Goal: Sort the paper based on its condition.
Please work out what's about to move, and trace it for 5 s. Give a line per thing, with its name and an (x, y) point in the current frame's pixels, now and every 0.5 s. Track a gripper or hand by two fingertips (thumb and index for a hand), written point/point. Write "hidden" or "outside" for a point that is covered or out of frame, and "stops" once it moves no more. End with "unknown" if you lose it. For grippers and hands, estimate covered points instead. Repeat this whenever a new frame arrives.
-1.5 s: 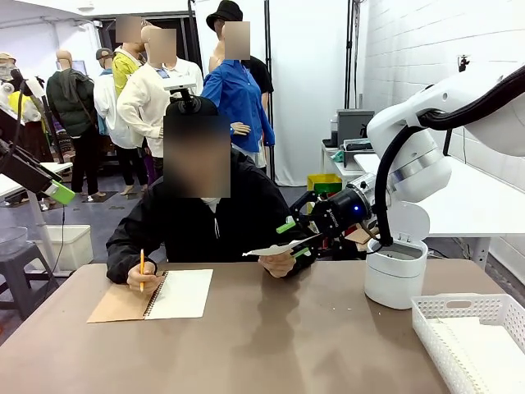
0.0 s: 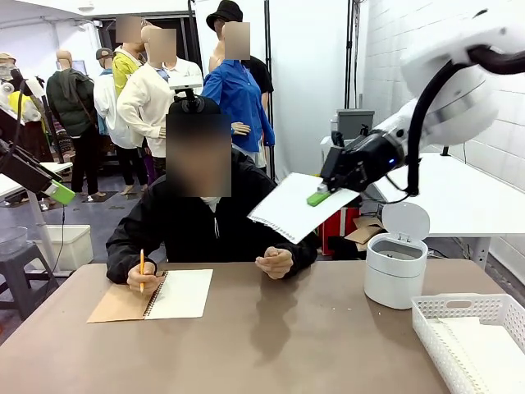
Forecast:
loose white paper sheet: (301, 206) (367, 215) (425, 246) (466, 276) (467, 292) (468, 309) (469, 319) (469, 322) (472, 328) (478, 344) (481, 355)
orange pencil: (142, 270) (142, 271) (136, 273) (126, 276) (124, 278) (122, 280) (124, 279) (131, 273) (159, 268) (168, 272) (170, 273)
hand on the left: (152, 274)/(145, 279) (152, 274)/(145, 280) (145, 278)/(137, 283) (133, 283)/(125, 288) (131, 284)/(122, 290) (129, 284)/(120, 293) (131, 283)/(124, 293) (137, 279)/(135, 290) (166, 273)/(168, 282) (174, 278)/(177, 286) (177, 279)/(177, 286)
hand on the right: (267, 253)/(256, 259) (257, 261)/(246, 268) (240, 282)/(231, 291) (235, 296)/(228, 308) (235, 296)/(229, 307) (236, 296)/(230, 307) (231, 293)/(226, 303) (217, 286)/(212, 296) (204, 289)/(204, 299) stops
robot's right gripper: (309, 206)/(309, 205) (366, 206)/(366, 205) (435, 259)/(435, 259) (494, 297)/(493, 297) (509, 335)/(509, 335) (481, 332)/(481, 332) (469, 334)/(469, 334) (469, 333)/(469, 333) (481, 338)/(467, 336) outside/(493, 324) outside/(495, 287)

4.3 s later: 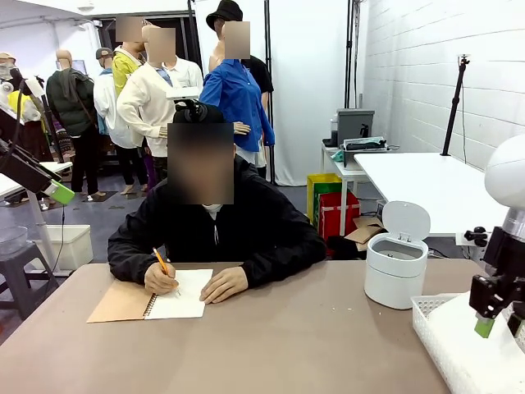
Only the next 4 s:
loose white paper sheet: (476, 337) (481, 355) stops
robot's right gripper: (511, 338)/(482, 336) outside/(498, 300) outside/(484, 275) outside/(487, 278) (469, 241)/(435, 242) (386, 202)/(365, 203) (326, 171)/(313, 180) (311, 153)/(297, 161) (309, 148)/(290, 154)

